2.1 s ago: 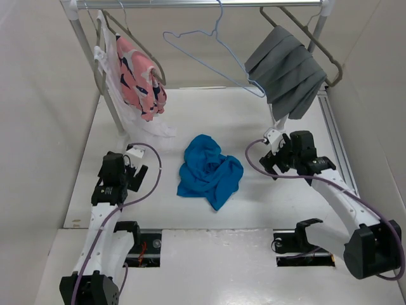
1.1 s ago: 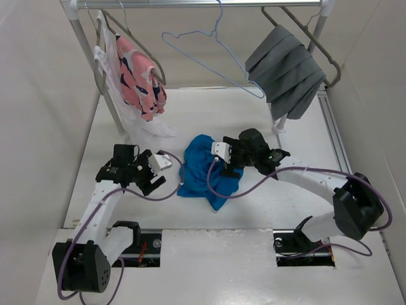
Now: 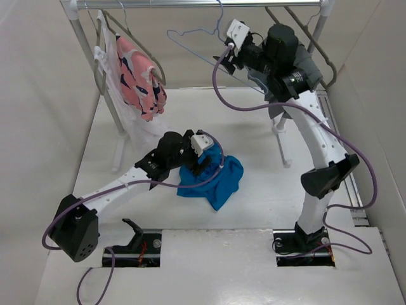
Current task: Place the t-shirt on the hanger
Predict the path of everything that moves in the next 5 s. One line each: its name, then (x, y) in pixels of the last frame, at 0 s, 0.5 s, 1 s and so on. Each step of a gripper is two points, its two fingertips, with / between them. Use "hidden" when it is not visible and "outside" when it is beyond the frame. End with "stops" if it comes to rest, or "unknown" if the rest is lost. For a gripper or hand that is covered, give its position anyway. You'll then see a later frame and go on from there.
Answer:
blue t-shirt: (209, 172) (209, 172) (209, 172) (209, 171) (210, 170) (210, 171) (210, 168) (210, 159) (210, 158) (211, 163) (211, 163)
light blue wire hanger: (219, 50) (211, 44) (225, 80) (264, 133) (277, 181) (267, 175) (256, 159) (243, 138) (235, 142) (227, 153) (226, 152)
robot's left gripper: (199, 146)/(210, 163) (197, 146)/(208, 162) (200, 149)/(208, 161) (210, 158)/(210, 159) (214, 137)/(214, 138) (213, 143)/(214, 144) (214, 138)/(215, 139) (225, 124)/(226, 125) (207, 122)/(216, 146) (183, 128)/(191, 150) (187, 131)/(189, 153)
robot's right gripper: (213, 55)/(223, 35) (228, 44)/(228, 44) (243, 83)/(243, 83) (282, 135)/(282, 135) (291, 181)/(291, 181) (278, 172)/(278, 172) (271, 161)/(271, 161) (254, 130)/(254, 130) (249, 142)/(249, 142) (237, 153)/(237, 153) (236, 150)/(236, 150)

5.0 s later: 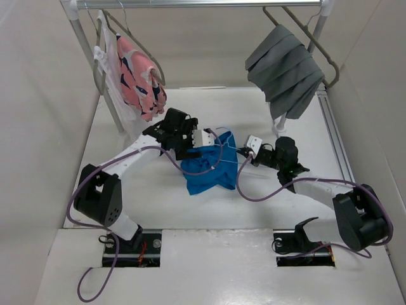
blue t-shirt: (211, 163) (209, 161) (205, 162) (204, 162) (204, 163) (205, 162) (204, 163) (202, 163) stops
light blue wire hanger: (226, 152) (224, 150) (219, 144) (219, 146) (219, 146) (217, 146) (215, 147) (210, 152) (202, 168) (201, 167) (198, 159)
robot's left gripper: (187, 131)/(189, 153) (196, 145)/(196, 150) (214, 142)/(213, 149) (184, 132)/(185, 155) (179, 144)/(179, 153) (192, 144)/(192, 147) (211, 148)/(210, 152) (206, 152)/(205, 154) (192, 164)/(191, 165) stops
robot's right gripper: (236, 150)/(236, 150) (236, 148)/(236, 148) (230, 140)/(230, 140) (230, 143)/(230, 143) (230, 143)/(230, 143) (230, 142)/(230, 142) (231, 142)/(231, 142) (229, 155)/(234, 135) (225, 128)/(236, 105) (206, 154)/(212, 140) (211, 151)/(211, 151)

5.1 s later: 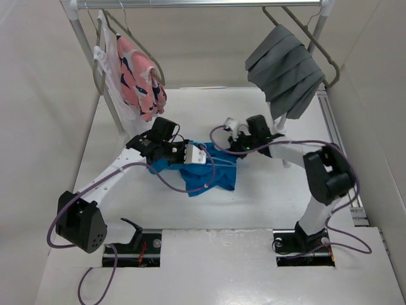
blue t-shirt: (200, 165) (208, 167) (214, 168) (219, 170) (219, 171) (224, 168) (242, 152) (269, 123) (263, 93) (250, 80) (251, 84)
light blue wire hanger: (197, 157) (206, 149) (210, 154) (215, 154) (218, 155) (229, 150) (252, 125) (276, 82) (275, 51) (260, 39) (263, 42)
robot's left gripper: (189, 156)/(189, 158) (195, 146)/(195, 148) (200, 153)/(200, 154) (213, 151)/(213, 153) (212, 153)/(212, 155) (210, 151)/(210, 153) (199, 129)/(202, 139) (198, 101)/(207, 124) (195, 120)/(204, 143) (194, 124)/(202, 147) (192, 126)/(201, 149)
robot's right gripper: (230, 153)/(230, 153) (264, 154)/(264, 154) (251, 147)/(251, 147) (245, 154)/(250, 134) (232, 159)/(232, 143) (231, 149)/(231, 149) (266, 139)/(266, 139) (285, 74)/(285, 74) (291, 35)/(291, 35) (269, 33)/(269, 33) (264, 35)/(264, 35)

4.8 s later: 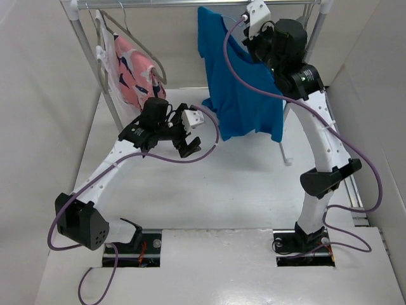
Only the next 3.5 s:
blue t-shirt: (241, 83) (263, 86) (272, 86) stops
light blue wire hanger: (244, 42) (287, 42) (294, 43) (294, 44) (296, 42) stops
robot's left gripper: (193, 125)/(201, 148) (192, 126)/(200, 149) (192, 127)/(200, 150) (191, 130)/(199, 153) (185, 139)/(196, 160) (174, 162)/(189, 178) (169, 161)/(185, 176) (169, 159)/(186, 175)
robot's right gripper: (251, 36)/(251, 36) (298, 37)/(298, 37) (306, 38)/(306, 38) (288, 47)/(308, 37) (314, 73)/(350, 56) (273, 178)/(290, 165) (270, 184)/(287, 173) (269, 185)/(286, 173)

